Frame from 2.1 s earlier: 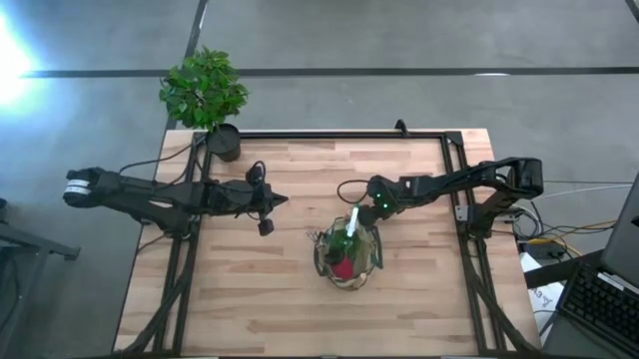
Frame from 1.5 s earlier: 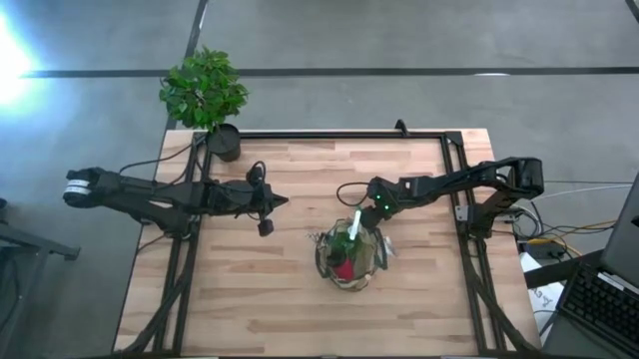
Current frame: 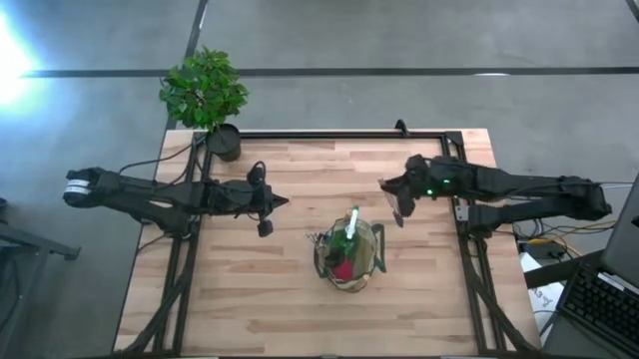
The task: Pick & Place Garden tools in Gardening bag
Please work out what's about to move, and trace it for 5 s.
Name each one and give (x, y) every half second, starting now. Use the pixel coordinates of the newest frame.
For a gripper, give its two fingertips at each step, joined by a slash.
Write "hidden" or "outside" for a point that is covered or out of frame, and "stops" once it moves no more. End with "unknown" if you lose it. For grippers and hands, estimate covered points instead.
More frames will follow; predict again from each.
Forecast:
garden trowel with wooden handle: (392, 204) (393, 216) (393, 234) (388, 250) (383, 252) (380, 251) (380, 251) (376, 252) (372, 253) (368, 254) (366, 257)
robot's right gripper: (381, 187)/(382, 185) (388, 202)/(388, 200) (393, 224)/(393, 221) (394, 237)/(394, 234) (384, 245)/(384, 242) (384, 243)/(384, 240) (384, 242)/(384, 239) (380, 237)/(380, 234) (377, 240)/(377, 237) (371, 247)/(371, 244) (368, 253)/(368, 250)

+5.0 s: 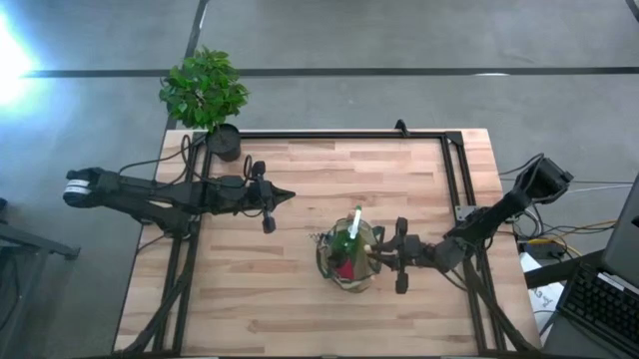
robot's left gripper: (295, 194)/(295, 194) (295, 193)/(295, 194) (295, 193)/(295, 193) (295, 193)/(295, 193) (296, 192)/(296, 193) (296, 192)/(296, 193) (297, 193)/(297, 193) (294, 193)/(294, 193) (265, 183)/(265, 184) (265, 194)/(266, 194) (261, 201)/(261, 201)
robot's right gripper: (368, 253)/(368, 250) (366, 251)/(366, 249) (366, 254)/(366, 251) (365, 256)/(365, 253) (364, 259)/(365, 252) (366, 259)/(368, 243) (379, 248)/(381, 230) (394, 212)/(394, 212) (415, 201)/(415, 201) (406, 210)/(406, 210) (404, 211)/(404, 211)

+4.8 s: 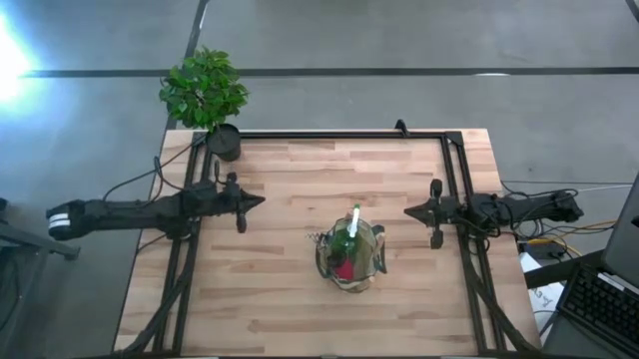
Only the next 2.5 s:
robot's right gripper: (404, 211)/(404, 211) (404, 207)/(404, 207) (404, 197)/(404, 197) stops

